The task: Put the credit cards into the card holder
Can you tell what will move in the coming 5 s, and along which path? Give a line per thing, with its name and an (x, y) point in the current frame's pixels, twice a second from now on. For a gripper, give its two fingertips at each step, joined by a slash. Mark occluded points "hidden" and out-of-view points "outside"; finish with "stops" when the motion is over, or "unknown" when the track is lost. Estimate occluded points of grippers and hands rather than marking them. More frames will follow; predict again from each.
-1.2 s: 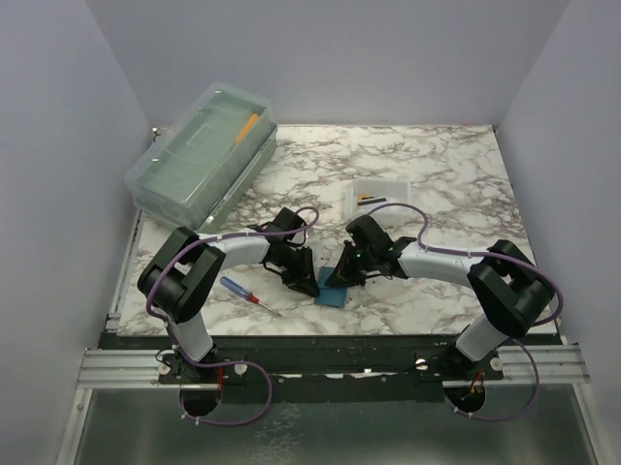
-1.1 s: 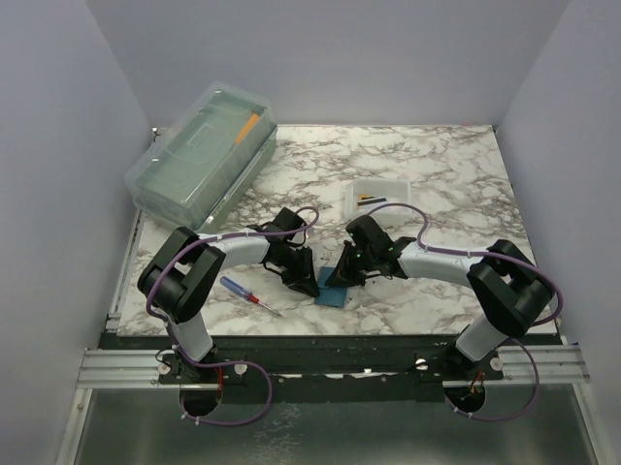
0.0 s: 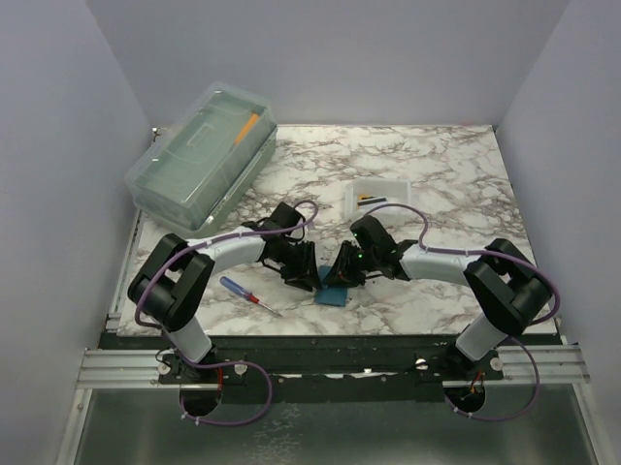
robot's left gripper: (313, 288)/(321, 286) (319, 270)/(326, 268) (326, 267)/(330, 266) (329, 272)/(330, 271) (330, 272)/(330, 272) (330, 272)/(330, 272) (330, 272)/(330, 272) (329, 272)/(330, 271) (323, 266)/(323, 266) (321, 279)/(321, 279) (325, 284)/(325, 284)

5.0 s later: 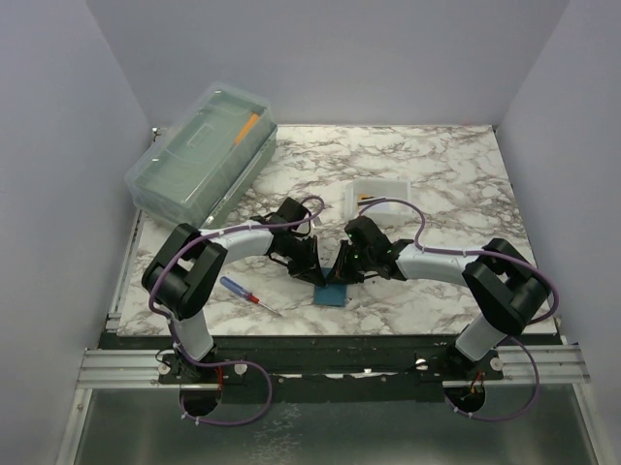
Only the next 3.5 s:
blue card holder: (331, 288) (331, 288) (331, 288) (331, 288) (330, 286) (318, 280) (305, 275) (299, 272)
robot's left gripper: (325, 284)/(325, 284) (325, 285)/(325, 285) (325, 286)/(325, 286) (325, 287)/(325, 287) (311, 264)/(326, 262) (295, 237)/(315, 239) (291, 214)/(312, 217) (221, 121)/(261, 137)
robot's right gripper: (327, 281)/(327, 281) (327, 281)/(327, 281) (327, 282)/(327, 282) (327, 281)/(327, 281) (332, 265)/(350, 269) (328, 285)/(340, 290) (309, 231)/(331, 234) (432, 139)/(469, 134)

